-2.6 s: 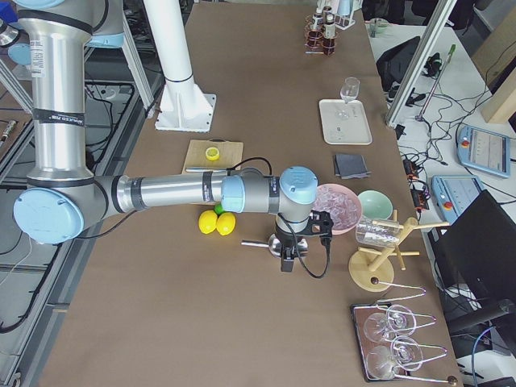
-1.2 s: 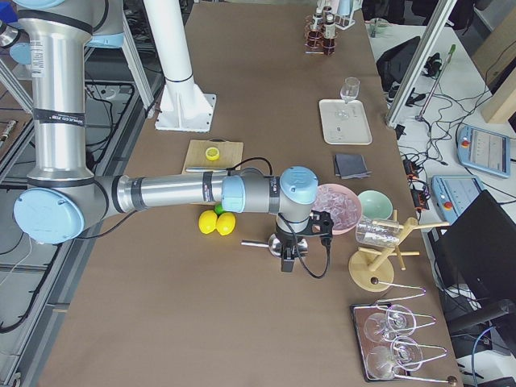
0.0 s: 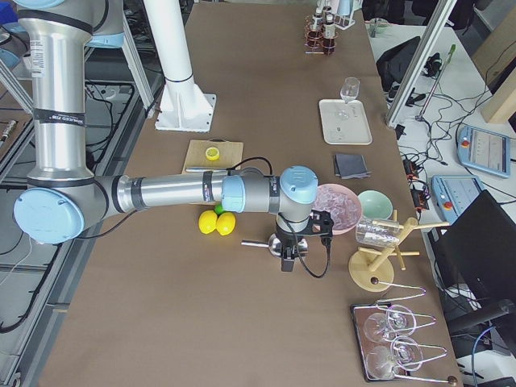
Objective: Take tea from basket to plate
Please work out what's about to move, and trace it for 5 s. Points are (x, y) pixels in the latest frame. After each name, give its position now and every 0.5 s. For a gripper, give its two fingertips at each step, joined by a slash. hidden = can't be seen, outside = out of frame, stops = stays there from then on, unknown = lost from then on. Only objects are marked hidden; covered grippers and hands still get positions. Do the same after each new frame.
copper wire basket: (320, 35) (320, 35) (320, 35) (312, 49) (303, 64) (291, 78) (279, 91) (275, 100) (277, 104) stops
tea bottle with white cap: (329, 36) (329, 36) (330, 36) (322, 52) (314, 68) (303, 83) (292, 98) (285, 106) hidden (287, 111) (287, 111)
tea bottle with white cap: (315, 31) (315, 30) (314, 29) (306, 43) (297, 59) (285, 73) (274, 86) (269, 95) (270, 97) stops
tea bottle with white cap: (326, 27) (326, 24) (326, 22) (321, 35) (315, 50) (304, 64) (293, 78) (288, 86) stops
robot's left gripper: outside outside outside (324, 5)/(320, 5) (315, 21)/(310, 21) (304, 37)/(299, 37) (291, 52)/(286, 52) (287, 58)/(282, 59) stops
robot's right gripper: (285, 241)/(285, 268) (285, 240)/(285, 268) (285, 241)/(286, 268) (286, 240)/(286, 267) (285, 240)/(285, 267) (294, 220)/(301, 244) (301, 186)/(315, 206) (304, 132)/(320, 148) (297, 112)/(314, 126) (290, 98)/(307, 110) (291, 92)/(307, 103)

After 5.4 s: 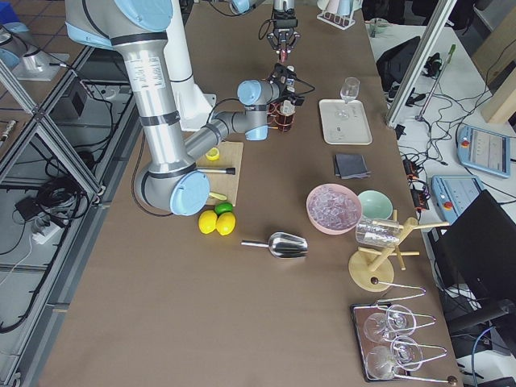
tea bottle with white cap: (286, 111) (287, 110) (287, 108) (288, 107) (290, 99) (293, 85) (310, 89) (325, 110) (347, 113) (360, 109) (356, 114)
robot's right gripper: (287, 88)/(303, 99) (284, 86)/(298, 96) (286, 87)/(299, 96) (290, 90)/(298, 94) (290, 79)/(295, 82) (300, 62)/(306, 66) (320, 54)/(326, 59) (337, 84)/(342, 90) (368, 94)/(373, 99) (373, 87)/(377, 92) (364, 97)/(367, 102)

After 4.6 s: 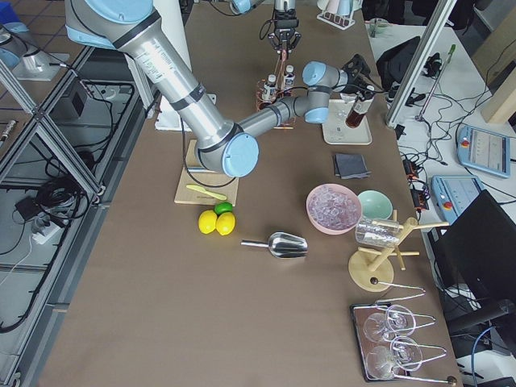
copper wire basket: (277, 106) (277, 106) (277, 106) (277, 106) (277, 106) (278, 105) (284, 99) (291, 94) (298, 82) (308, 63) (309, 50)
tea bottle with white cap: (359, 109) (355, 115) (352, 120) stops
tea bottle with white cap: (268, 98) (268, 98) (268, 98) (268, 98) (268, 98) (270, 97) (276, 91) (282, 86) (291, 74) (301, 55) (303, 43)
tea bottle with white cap: (287, 88) (287, 88) (287, 88) (287, 88) (287, 88) (287, 88) hidden hidden hidden (317, 47) (318, 36)
robot's left gripper: (287, 61)/(282, 62) (287, 62)/(282, 62) (287, 62)/(282, 62) (287, 62)/(282, 62) (287, 62)/(282, 62) (287, 61)/(282, 62) (287, 60)/(282, 60) (294, 51)/(289, 51) (305, 35)/(300, 36) (317, 14)/(312, 15) outside
robot's right gripper: (371, 88)/(374, 94) (363, 97)/(366, 103) (361, 101)/(365, 106) (359, 100)/(363, 106) (355, 93)/(364, 107) (356, 84)/(366, 98) (362, 74)/(372, 89) (354, 107)/(363, 123) (333, 147)/(336, 165) (296, 184)/(295, 203) (274, 224)/(277, 250)

